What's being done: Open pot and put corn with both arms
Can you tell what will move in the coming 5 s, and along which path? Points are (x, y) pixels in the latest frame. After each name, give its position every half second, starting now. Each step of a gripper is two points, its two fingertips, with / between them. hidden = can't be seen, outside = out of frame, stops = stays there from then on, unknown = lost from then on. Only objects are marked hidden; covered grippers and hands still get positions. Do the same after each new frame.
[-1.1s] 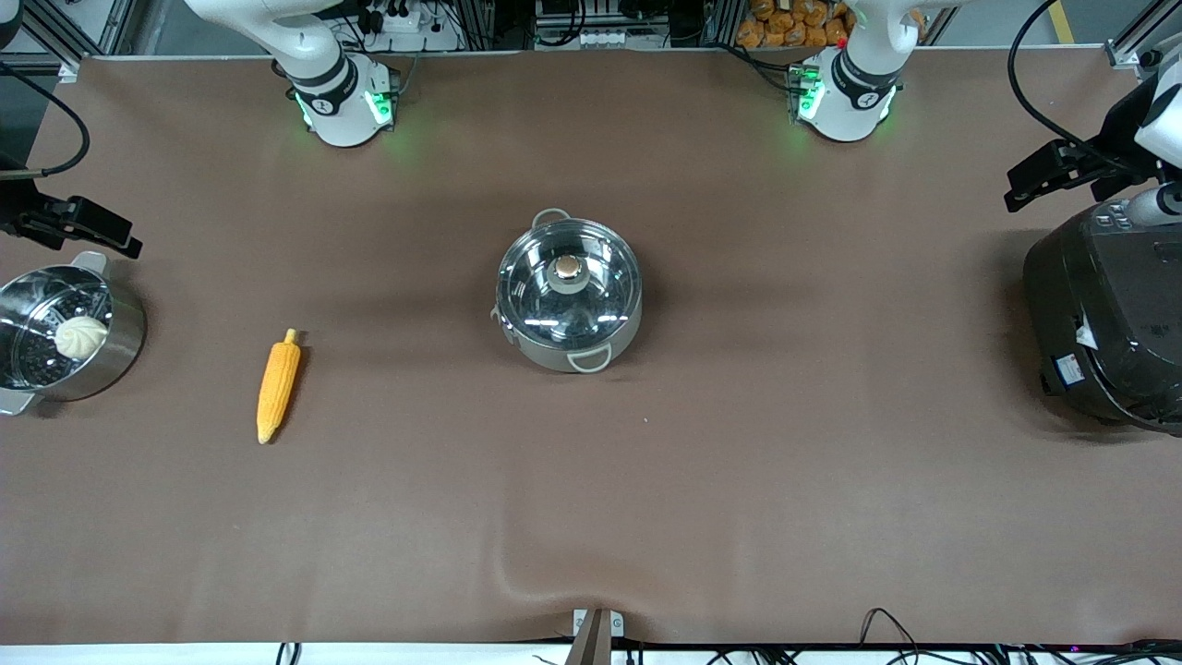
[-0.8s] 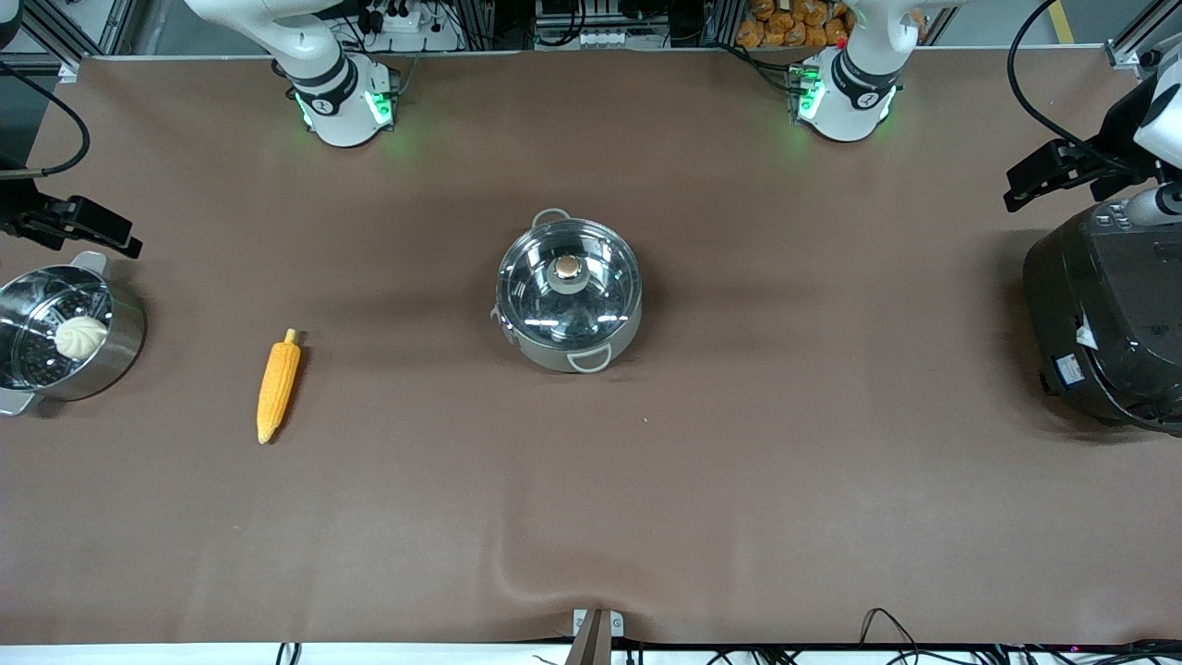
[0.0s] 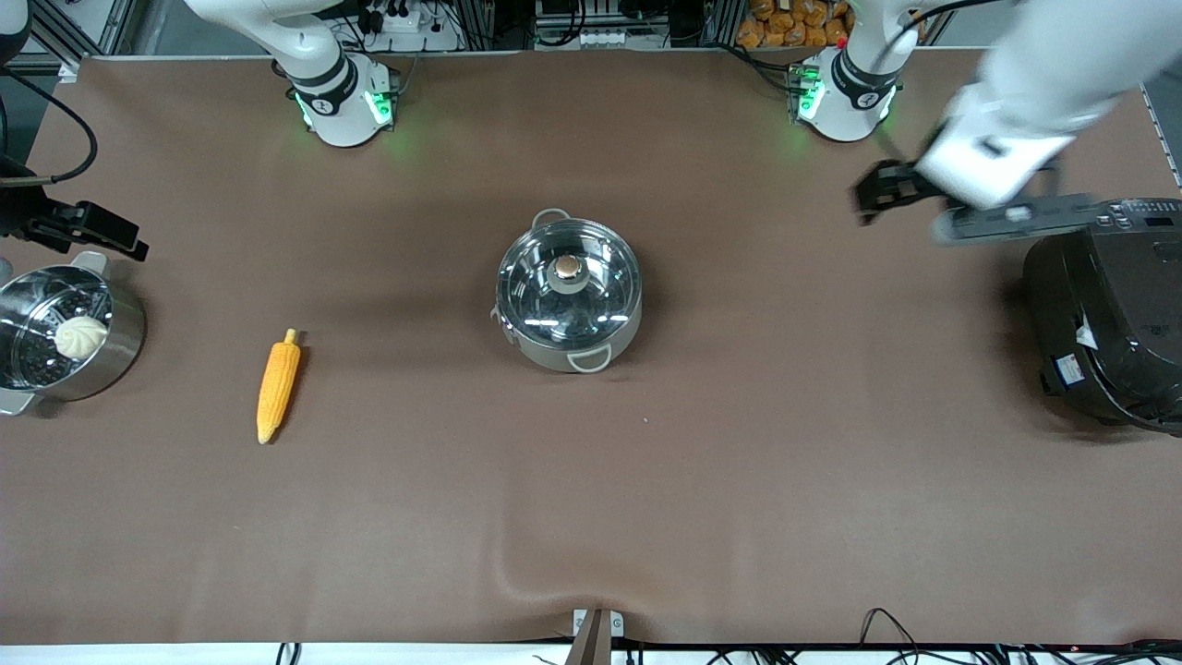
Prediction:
yellow corn cob: (277, 386) (277, 386) (277, 386) (277, 386) (277, 386) (277, 386) (277, 386) (278, 386) (284, 386) (301, 381) (357, 352)
glass pot lid: (569, 281) (569, 281) (569, 281) (569, 281) (569, 281) (569, 281) (569, 281) (573, 279) (616, 273) (800, 301) (872, 335)
robot's left gripper: (869, 219)/(945, 210) (645, 241)/(709, 224) (557, 267)/(612, 248) (547, 270)/(600, 251) (547, 275)/(598, 256) (550, 281)/(591, 266) (549, 277)/(585, 264) (553, 275)/(580, 266) (588, 253)/(618, 243) (798, 294)/(834, 284) (886, 338)/(917, 333)
robot's right gripper: (72, 246)/(143, 254) (72, 247)/(143, 254) (98, 273)/(165, 281) (174, 337)/(231, 342) (218, 368)/(270, 370) (239, 382)/(289, 383) (244, 389)/(293, 389) (253, 386)/(300, 387) (274, 388)/(298, 388) (297, 380)/(313, 380) (353, 357)/(370, 356)

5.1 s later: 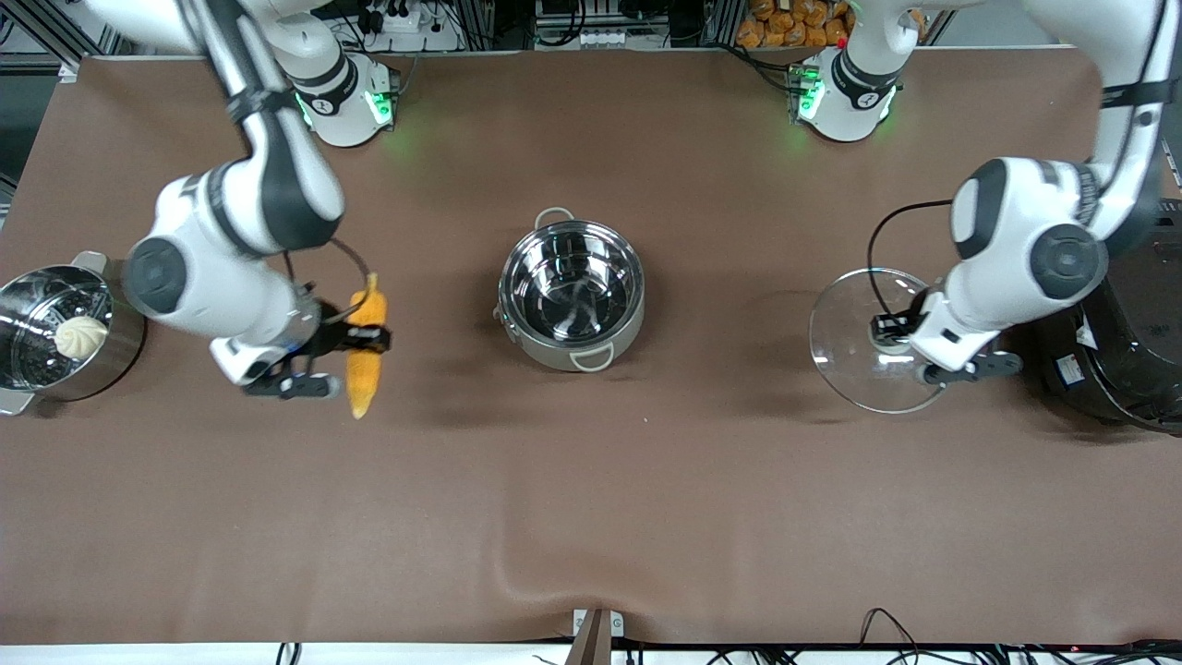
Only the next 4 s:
yellow corn cob: (366, 347) (467, 290) (526, 269) (567, 273) (578, 280) stops
glass pot lid: (883, 340) (857, 333) stops
robot's left gripper: (880, 336)/(909, 331) (851, 326)/(878, 322) (851, 332)/(879, 328) (896, 358)/(948, 348) (968, 333)/(1032, 318) (1012, 288)/(1086, 277) (1035, 244)/(1115, 234) (1042, 252)/(1121, 246) (1024, 254)/(1103, 249)
robot's right gripper: (364, 347)/(382, 347) (460, 290)/(480, 292) (515, 266)/(535, 267) (564, 271)/(583, 273) (569, 276)/(590, 277) (553, 275)/(605, 279) (474, 293)/(531, 305) (236, 273)/(303, 281) (107, 278)/(177, 283)

